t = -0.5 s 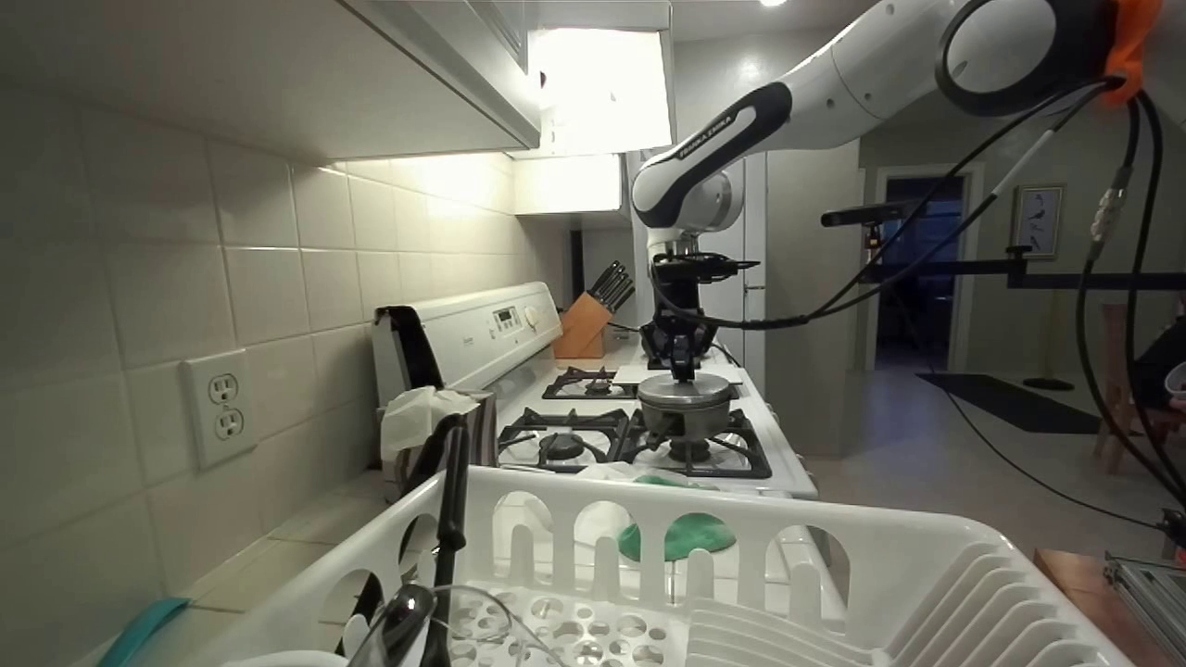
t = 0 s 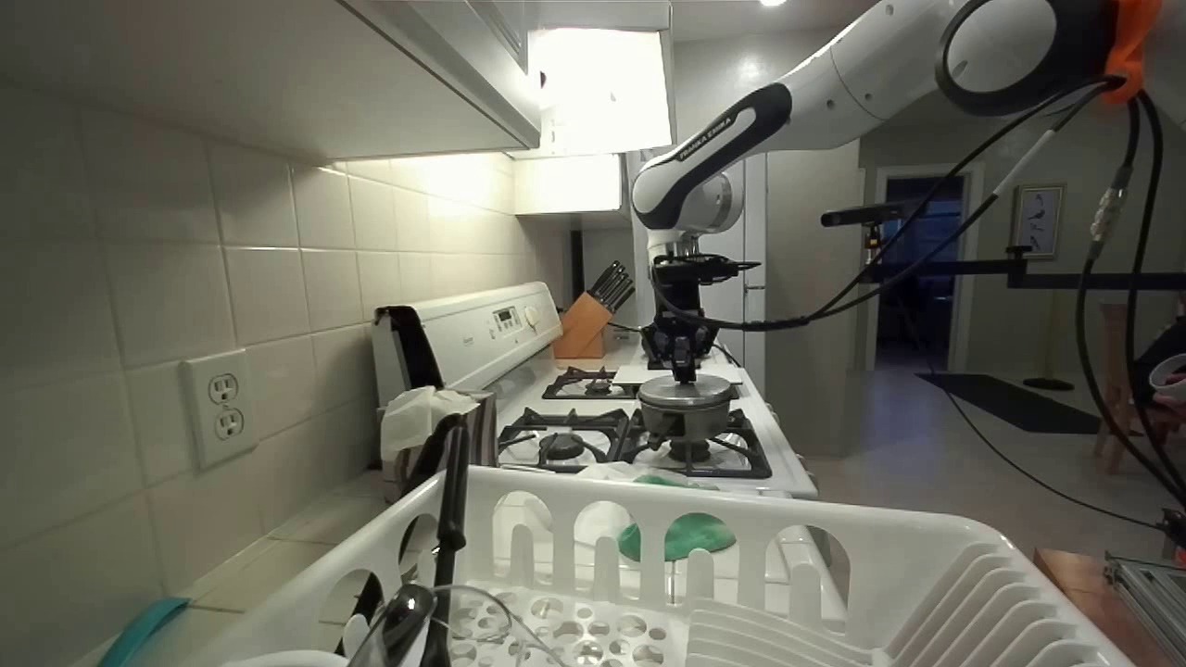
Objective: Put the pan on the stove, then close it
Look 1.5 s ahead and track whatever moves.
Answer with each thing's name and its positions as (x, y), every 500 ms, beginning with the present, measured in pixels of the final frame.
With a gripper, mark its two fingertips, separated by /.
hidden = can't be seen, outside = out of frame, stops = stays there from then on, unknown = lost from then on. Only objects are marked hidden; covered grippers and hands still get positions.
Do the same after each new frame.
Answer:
gripper: (695, 381)/(682, 382) (706, 375)/(678, 378) (718, 341)/(670, 346) (751, 306)/(704, 316)

